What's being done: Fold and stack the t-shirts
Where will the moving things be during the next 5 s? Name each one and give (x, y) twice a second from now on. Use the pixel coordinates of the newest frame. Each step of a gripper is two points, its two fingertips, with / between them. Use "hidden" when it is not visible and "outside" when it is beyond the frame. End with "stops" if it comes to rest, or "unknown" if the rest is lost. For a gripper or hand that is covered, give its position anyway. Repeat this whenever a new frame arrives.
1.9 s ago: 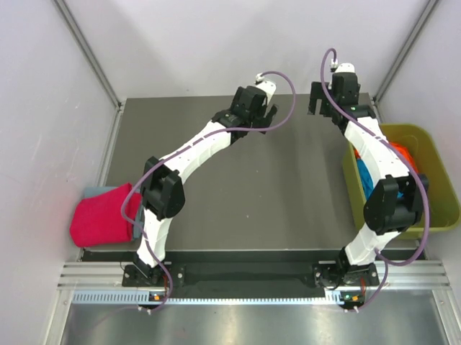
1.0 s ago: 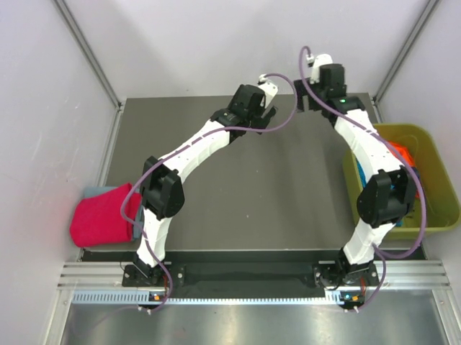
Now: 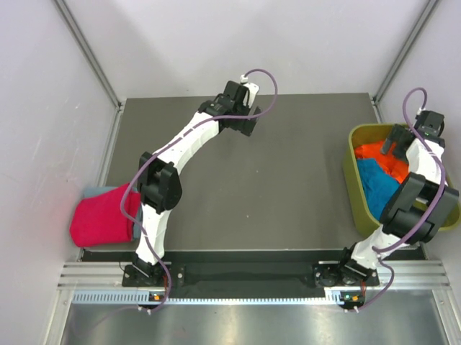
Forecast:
orange t-shirt: (389, 159) (388, 157) (337, 114) (295, 121) (248, 143) (231, 151) stops
robot's left gripper: (228, 119)/(249, 129) (224, 118)/(245, 128) (189, 98)/(212, 104) (162, 87)/(188, 90) (163, 90)/(188, 92) (174, 134)/(196, 140) (167, 159)/(187, 167) (167, 148)/(187, 156) (167, 146)/(187, 154) (167, 146)/(187, 153) (166, 154)/(185, 162)
robot's right gripper: (386, 155)/(410, 165) (393, 151)/(393, 151) (312, 62)/(312, 62) (251, 61)/(251, 61) (271, 98)/(275, 96) (281, 135)/(292, 131) (255, 156)/(259, 149) (267, 164)/(270, 157) (270, 166)/(271, 162) (272, 150)/(272, 150) (268, 111)/(268, 111)

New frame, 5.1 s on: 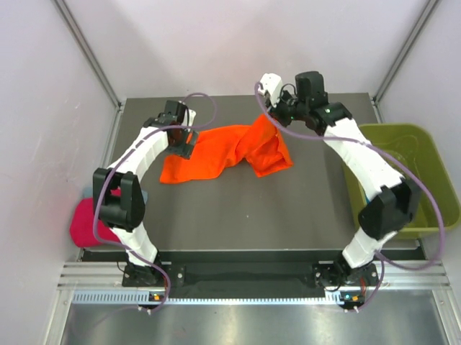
orange t-shirt: (230, 149) (233, 149) (235, 149) (236, 149) (237, 147) stops
robot's left gripper: (165, 150)/(185, 157) (149, 163)/(168, 166) (155, 184)/(170, 183) (163, 184)/(170, 183) (163, 176)/(163, 176) (158, 148)/(158, 148) (167, 148)/(167, 148) stops
robot's right gripper: (270, 114)/(270, 114) (293, 125)/(293, 125) (290, 121)/(290, 121) (289, 122)/(289, 122) (289, 122)/(289, 122) (292, 138)/(299, 133) (283, 168)/(286, 164) (281, 174)/(283, 173) (285, 173)/(288, 171) stops

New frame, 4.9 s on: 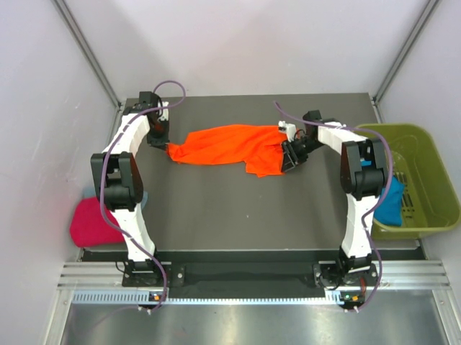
orange t-shirt: (239, 146) (239, 146) (240, 147) (240, 146) (243, 124) (248, 119) (254, 152) (242, 196) (246, 194) (242, 176) (243, 167)
robot's left gripper: (167, 149)/(167, 149) (167, 149)/(167, 149) (167, 149)/(167, 149) (167, 149)/(167, 149) (154, 97)/(154, 97) (125, 88)/(125, 88) (103, 105)/(103, 105) (150, 132)/(150, 132) (174, 149)/(174, 149) (177, 126)/(177, 126) (175, 123)/(175, 123)
robot's right gripper: (283, 172)/(286, 170) (284, 172)/(288, 170) (280, 174)/(282, 173) (285, 174)/(285, 174) (293, 83)/(293, 83) (339, 73)/(339, 73) (415, 96)/(415, 96) (343, 105)/(343, 105) (299, 112)/(299, 112) (298, 110)/(298, 110) (295, 96)/(295, 96)

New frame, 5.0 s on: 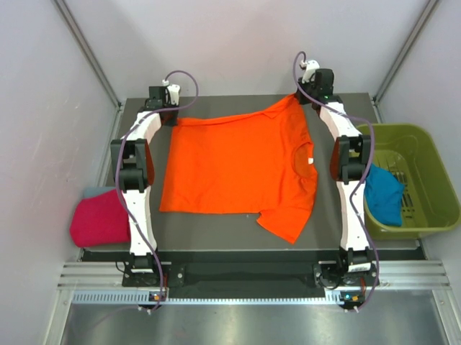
robot's left gripper: (175, 122)/(175, 122) (176, 117)/(176, 117) (176, 116)/(176, 116) (173, 125)/(181, 125) (175, 125)/(181, 124) (177, 143)/(182, 142) (176, 142)/(181, 141) (177, 140)/(180, 139) (175, 141)/(180, 140) (178, 140)/(178, 140) (172, 132)/(172, 132)
robot's right gripper: (295, 96)/(295, 96) (294, 99)/(294, 99) (296, 94)/(296, 94) (295, 103)/(295, 103) (292, 102)/(292, 102) (290, 101)/(290, 101) (289, 102)/(289, 102) (288, 104)/(288, 104) (287, 105)/(287, 105) (287, 105)/(287, 105) (290, 107)/(290, 107)

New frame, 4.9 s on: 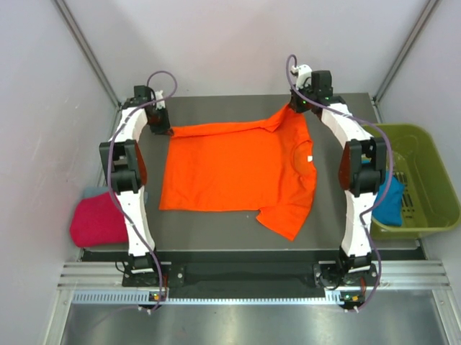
orange t-shirt: (243, 169) (243, 171) (241, 177) (242, 179) (242, 180) (242, 180) (242, 180) (242, 180) (243, 178) (246, 171) (246, 170)
robot's left gripper: (173, 134)/(173, 134) (171, 130)/(171, 130) (171, 132)/(171, 132) (172, 147)/(172, 147) (169, 151)/(169, 151) (161, 153)/(169, 151) (181, 155)/(189, 153) (182, 160)/(190, 157) (182, 155)/(191, 153) (186, 146)/(194, 145) (184, 134)/(193, 134)
robot's right gripper: (289, 106)/(289, 106) (296, 117)/(296, 117) (294, 136)/(294, 136) (295, 151)/(295, 151) (297, 163)/(297, 163) (294, 164)/(303, 160) (262, 162)/(268, 157) (263, 166)/(269, 162) (285, 154)/(292, 154) (281, 136)/(288, 138) (280, 133)/(288, 135)

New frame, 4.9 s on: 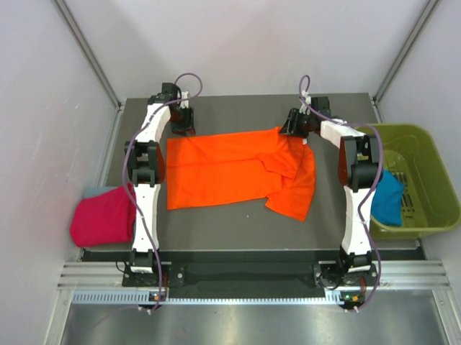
orange t-shirt: (246, 170) (246, 170) (245, 169) (244, 167) (243, 162) (240, 158) stops
robot's left gripper: (186, 136)/(194, 135) (162, 141)/(175, 140) (172, 143)/(172, 143) (172, 136)/(172, 136) (176, 130)/(176, 130) (174, 124)/(174, 124) (159, 121)/(173, 120) (151, 140)/(166, 138) (154, 151)/(167, 148) (151, 154)/(164, 149) (158, 177)/(170, 171)
robot's right gripper: (280, 133)/(288, 135) (282, 135)/(290, 137) (282, 136)/(291, 137) (289, 132)/(297, 134) (290, 125)/(297, 127) (293, 121)/(300, 123) (297, 117)/(308, 118) (284, 167)/(290, 157) (287, 217)/(287, 205) (286, 213)/(286, 207) (286, 192)/(286, 192)

